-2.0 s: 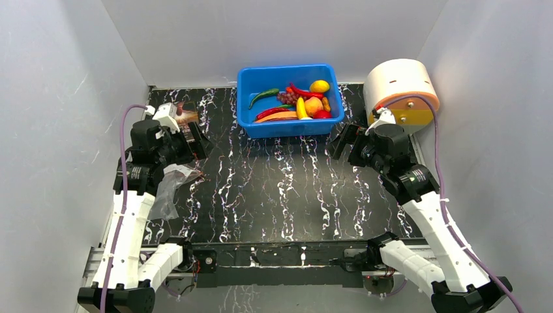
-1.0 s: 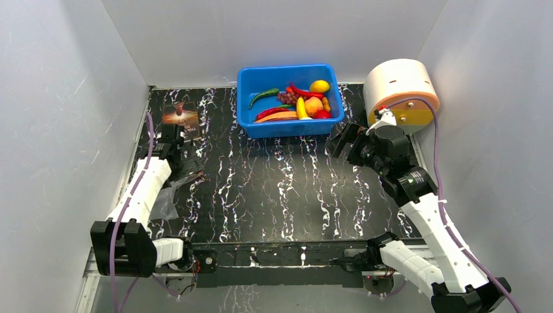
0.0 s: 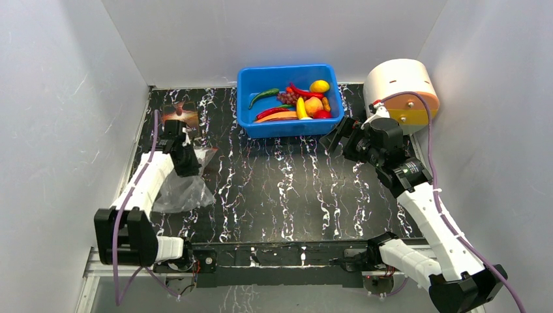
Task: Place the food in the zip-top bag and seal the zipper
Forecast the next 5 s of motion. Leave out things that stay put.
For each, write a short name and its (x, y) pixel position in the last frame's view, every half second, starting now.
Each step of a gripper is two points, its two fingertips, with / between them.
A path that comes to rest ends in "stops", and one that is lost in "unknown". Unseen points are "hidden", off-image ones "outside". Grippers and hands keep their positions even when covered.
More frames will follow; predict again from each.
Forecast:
clear zip-top bag with red zipper: (184, 183) (217, 184) (250, 185) (271, 189) (271, 191) (273, 183) (276, 174) (278, 165) (276, 170) (280, 171) (284, 167)
robot's left gripper: (197, 174)/(197, 174) (226, 152)/(226, 152) (256, 172)/(256, 172) (265, 184)/(265, 184) (266, 187)/(266, 187) (266, 188)/(266, 188) (242, 145)/(259, 148) (239, 149)/(256, 150) (244, 155)/(244, 155) (238, 152)/(240, 153) (237, 137)/(253, 141)
robot's right gripper: (321, 140)/(341, 146) (317, 141)/(333, 139) (309, 162)/(321, 146) (304, 171)/(308, 157) (296, 176)/(297, 167) (292, 174)/(292, 174) (297, 166)/(297, 166) (299, 159)/(299, 159) (298, 163)/(298, 163) (297, 182)/(297, 182) (293, 165)/(293, 165)

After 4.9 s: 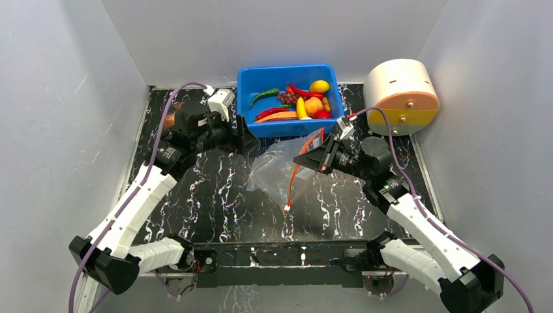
clear zip-top bag with red zipper: (284, 168) (284, 164) (284, 161) (283, 159) (278, 156) (274, 156) (269, 160) (262, 161) (251, 159) (243, 161) (239, 162)
robot's left gripper: (244, 137)/(258, 141) (263, 147)/(275, 152) (277, 155)/(290, 161) (287, 159)/(289, 160) (276, 150)/(276, 150) (271, 151)/(271, 151) (254, 146)/(254, 146) (245, 150)/(245, 150) (233, 153)/(233, 153) (226, 156)/(226, 156) (223, 158)/(223, 158)
robot's right gripper: (294, 159)/(294, 159) (294, 149)/(294, 149) (291, 148)/(291, 148) (290, 150)/(290, 150) (296, 147)/(301, 153) (292, 153)/(298, 161) (298, 168)/(303, 173) (297, 158)/(306, 160) (292, 123)/(308, 124) (286, 124)/(299, 112) (294, 128)/(300, 115)

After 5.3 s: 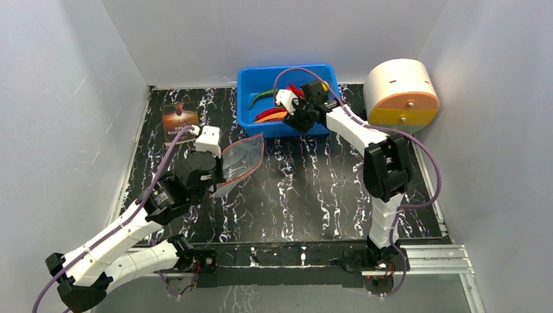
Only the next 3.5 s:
blue plastic bin: (289, 100) (296, 110) (303, 122) (311, 130) (316, 132) stops
yellow lemon: (320, 86) (332, 104) (344, 124) (350, 139) hidden (355, 146) stops
green chili pepper: (263, 96) (273, 101) (287, 107) (301, 112) hidden (307, 113) stops
red apple: hidden hidden (324, 154) (322, 168) stops
robot's left gripper: (222, 159)/(222, 159) (217, 160)/(217, 160) (215, 157)/(215, 157) (218, 159)/(218, 159) (226, 162)/(226, 162) (229, 168)/(229, 168) stops
robot's right gripper: (295, 128)/(299, 118) (294, 130)/(298, 124) (286, 149)/(289, 146) (286, 154)/(291, 152) (289, 136)/(306, 129) (325, 128)/(342, 122) (345, 135)/(362, 130) (343, 143)/(358, 139)

